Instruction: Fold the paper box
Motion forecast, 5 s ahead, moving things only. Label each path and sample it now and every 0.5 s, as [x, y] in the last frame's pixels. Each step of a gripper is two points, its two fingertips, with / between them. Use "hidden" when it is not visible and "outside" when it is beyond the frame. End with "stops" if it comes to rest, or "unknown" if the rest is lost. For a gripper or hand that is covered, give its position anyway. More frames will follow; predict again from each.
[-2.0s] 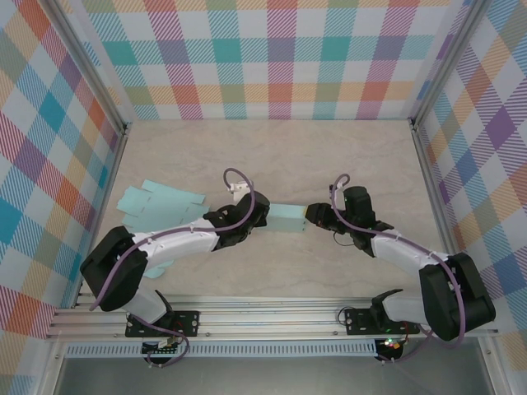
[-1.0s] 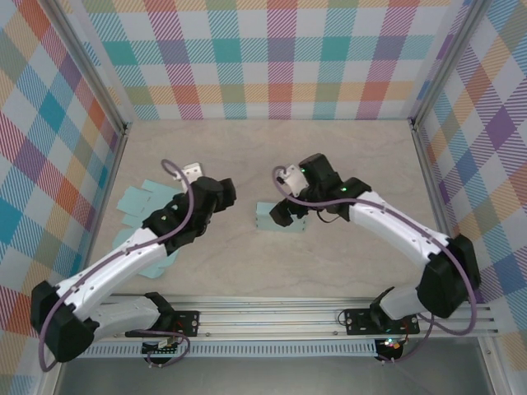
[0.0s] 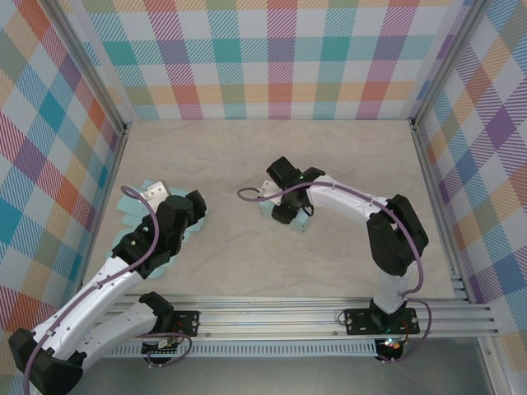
folded light blue paper box: [286, 212] [327, 188] [337, 182] [339, 180] stops
light blue cardboard box blank: [155, 225] [155, 225] [155, 225] [155, 225] [155, 225] [155, 225] [155, 225] [169, 227] [184, 230] [221, 213] [254, 212]
robot's left gripper: [162, 210]/[191, 195] [164, 213]/[194, 198] [169, 214]/[197, 199] [168, 215]/[196, 201] [160, 219]/[188, 203] [154, 219]/[181, 201] [152, 221]/[179, 203] [148, 223]/[176, 205] [160, 218]/[188, 204] [172, 183]/[197, 176] [202, 167]/[217, 172]
robot's right gripper: [280, 216]/[285, 206] [314, 189]/[322, 180] [333, 179]/[343, 169] [315, 189]/[334, 172] [260, 191]/[277, 193] [213, 212]/[228, 215] [197, 211]/[210, 214] [200, 216]/[204, 217] [228, 208]/[228, 208] [258, 187]/[258, 187] [291, 188]/[291, 188]

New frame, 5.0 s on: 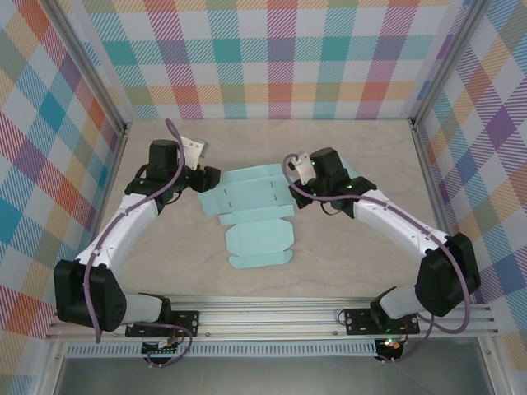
light blue cardboard box blank: [254, 212] [255, 212] [256, 212] [267, 222] [276, 229] [279, 226] [279, 224] [279, 222] [277, 222] [280, 221] [282, 221]
robot's left gripper: [202, 167]/[217, 172] [215, 165]/[228, 174] [222, 175]/[227, 179] [235, 186]/[236, 186] [247, 199]/[247, 199] [249, 191]/[250, 192] [249, 194]/[250, 194] [249, 190]/[250, 191] [249, 191]/[249, 191] [250, 191]/[250, 191] [252, 195]/[252, 195]
robot's right gripper: [291, 188]/[291, 188] [293, 188]/[293, 188] [295, 187]/[295, 187] [307, 187]/[308, 187] [313, 195]/[325, 194] [333, 188]/[348, 192] [317, 162]/[328, 167] [292, 171]/[303, 176] [290, 181]/[302, 186] [284, 181]/[294, 187] [287, 184]/[297, 189]

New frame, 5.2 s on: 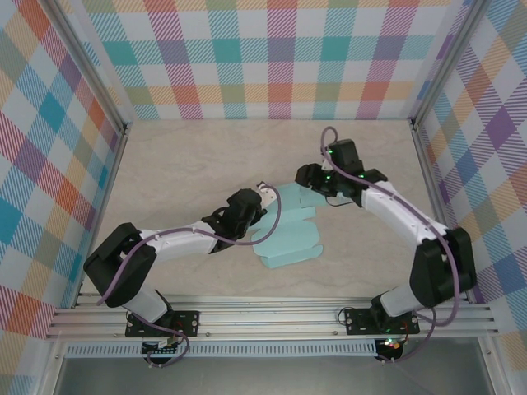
light blue cardboard box blank: [282, 221] [283, 217] [283, 216] [278, 216] [277, 216] [279, 214] [281, 214] [287, 215] [294, 216] [299, 217] [300, 214]
robot's left gripper: [254, 193]/[254, 193] [253, 188]/[254, 188] [252, 191]/[252, 191] [253, 190]/[253, 190] [251, 189]/[251, 190] [251, 190]/[251, 190] [254, 191]/[254, 192] [258, 190]/[259, 190] [269, 197]/[269, 197] [271, 198]/[271, 198] [274, 196]/[274, 196]
robot's right gripper: [298, 178]/[310, 183] [318, 207]/[325, 210] [309, 200]/[319, 204] [303, 198]/[314, 202] [302, 200]/[308, 203] [301, 196]/[304, 198] [292, 197]/[294, 199] [310, 200]/[318, 204] [340, 174]/[348, 178] [334, 171]/[341, 174] [330, 166]/[336, 169]

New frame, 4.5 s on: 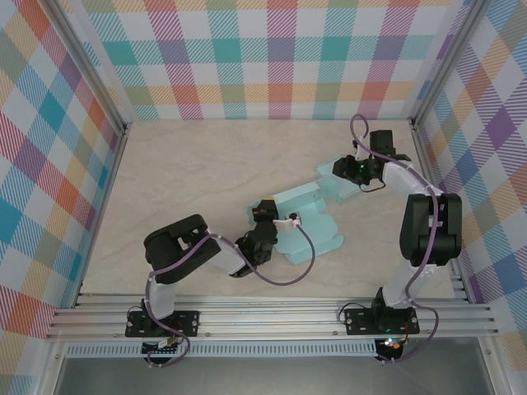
robot's left gripper: [271, 198]/[271, 198] [274, 196]/[274, 196] [268, 192]/[268, 192] [262, 190]/[262, 190] stops
robot's right gripper: [333, 171]/[340, 174] [329, 165]/[336, 168] [320, 161]/[323, 164] [315, 164]/[317, 167] [313, 167]/[315, 170] [310, 173]/[312, 176] [306, 179]/[308, 181] [307, 182]/[311, 185] [308, 180]/[313, 184] [313, 183]/[318, 186] [325, 169]/[329, 172]

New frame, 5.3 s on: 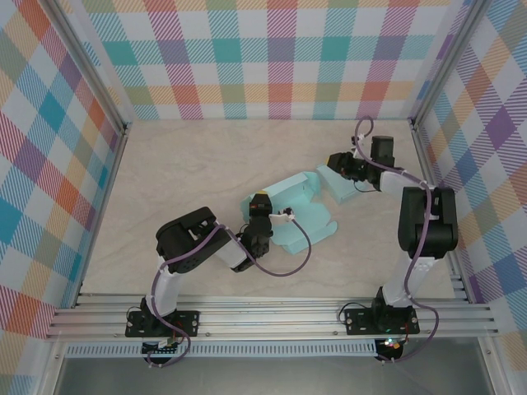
light blue cardboard box blank: [291, 212] [291, 212] [291, 212] [291, 211] [291, 211] [290, 209] [290, 208] [289, 206] [289, 202] [287, 203] [285, 208]
robot's left gripper: [261, 191]/[261, 191] [261, 191]/[261, 191] [260, 191]/[260, 191] [259, 191]/[259, 191] [259, 191]/[259, 191] [259, 190]/[259, 190] [259, 190]/[259, 190] [260, 189]/[260, 191] [241, 171]/[252, 181] [172, 180]/[205, 173] [212, 186]/[242, 181]
robot's right gripper: [325, 162]/[328, 165] [310, 178]/[313, 179] [309, 190]/[314, 192] [305, 194]/[311, 195] [304, 194]/[312, 195] [300, 189]/[310, 189] [298, 187]/[308, 186] [300, 186]/[302, 185] [306, 185]/[307, 185] [308, 188]/[309, 188] [310, 200]/[311, 200]

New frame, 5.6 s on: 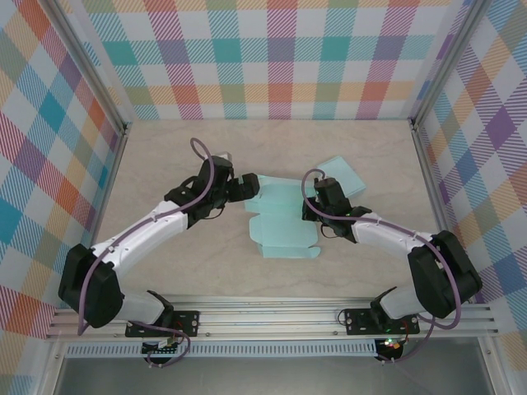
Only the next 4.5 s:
light blue cardboard box blank: [282, 215] [279, 213] [279, 210] [277, 212] [275, 214] [274, 215] [271, 220] stops
robot's left gripper: [223, 187]/[252, 182] [231, 189]/[258, 184] [241, 186]/[266, 179] [219, 207]/[242, 198] [235, 208]/[247, 202] [248, 205]/[257, 201] [259, 203]/[264, 201] [253, 195]/[256, 195] [212, 184]/[215, 184] [202, 182]/[205, 181]
robot's right gripper: [306, 205]/[307, 205] [304, 204]/[305, 204] [303, 202]/[304, 202] [301, 204]/[302, 204] [298, 205]/[299, 205] [297, 206]/[298, 206] [295, 209]/[296, 209] stops

